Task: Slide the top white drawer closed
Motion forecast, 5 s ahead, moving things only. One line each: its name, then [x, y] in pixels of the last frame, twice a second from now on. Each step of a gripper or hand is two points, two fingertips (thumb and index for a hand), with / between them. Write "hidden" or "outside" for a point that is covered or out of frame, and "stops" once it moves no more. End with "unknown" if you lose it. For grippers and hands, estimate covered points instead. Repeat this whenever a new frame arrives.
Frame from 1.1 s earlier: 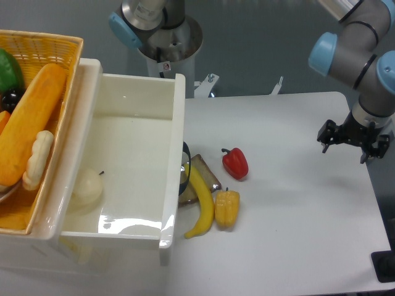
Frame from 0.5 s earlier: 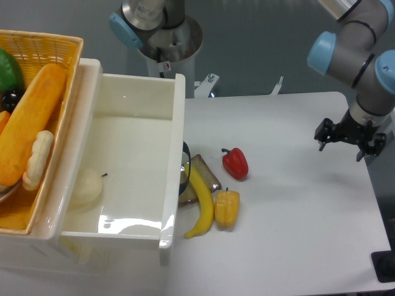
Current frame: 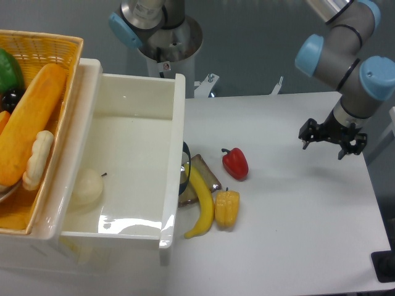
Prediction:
white top drawer with black handle: [122, 163] [122, 163] [122, 163] [122, 163] [122, 163] [120, 163] [111, 162] [101, 161] [79, 162] [57, 162] [44, 162]
pale pear: [86, 187] [86, 187] [85, 187] [85, 187] [85, 187] [84, 187] [74, 186] [65, 184] hidden hidden hidden
gripper: [337, 155]/[305, 146] [323, 164]/[293, 159] [282, 172]/[282, 172] [241, 176]/[241, 176] [209, 177]/[209, 177] [193, 170]/[193, 170] [186, 168]/[186, 168] [171, 166]/[171, 166] [152, 168]/[152, 168] [131, 167]/[131, 167] [119, 171]/[119, 171]

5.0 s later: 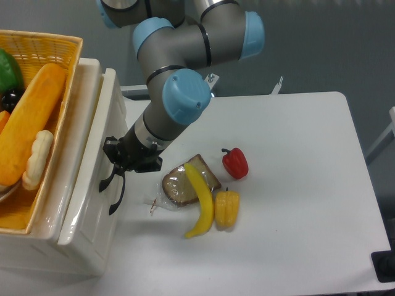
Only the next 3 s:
white top drawer with black handle: [44, 162] [36, 163] stops
human hand: outside outside outside outside outside [100, 261]/[105, 244] [95, 188]/[107, 178]
gripper: [119, 171]/[119, 171] [109, 173]/[109, 173] [132, 180]/[121, 176] [212, 177]/[176, 172] [279, 163]/[244, 159] [338, 152]/[303, 151] [363, 143]/[329, 135]

